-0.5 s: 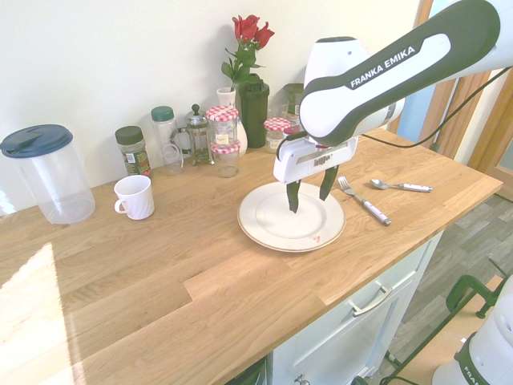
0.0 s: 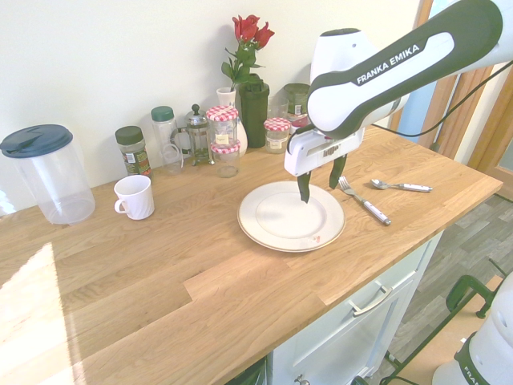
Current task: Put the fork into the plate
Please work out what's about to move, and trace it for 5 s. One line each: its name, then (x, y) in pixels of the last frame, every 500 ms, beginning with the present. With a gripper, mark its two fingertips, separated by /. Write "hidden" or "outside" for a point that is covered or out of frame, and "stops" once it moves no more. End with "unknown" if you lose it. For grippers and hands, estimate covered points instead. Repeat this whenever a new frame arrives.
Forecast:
metal fork with white handle: (365, 201) (365, 201) (365, 201) (365, 201) (365, 201) (365, 201) (367, 201) (361, 192) (337, 177) (304, 181) (305, 206)
robot gripper: (305, 202)/(333, 188) (330, 204)/(356, 191) (354, 207)/(380, 193) (377, 209)/(402, 196) (379, 216)/(401, 207) (380, 221)/(397, 216) (381, 220)/(390, 217) (374, 210)/(381, 208) (350, 195)/(357, 193) (321, 200)/(329, 196) (325, 226)/(333, 221)

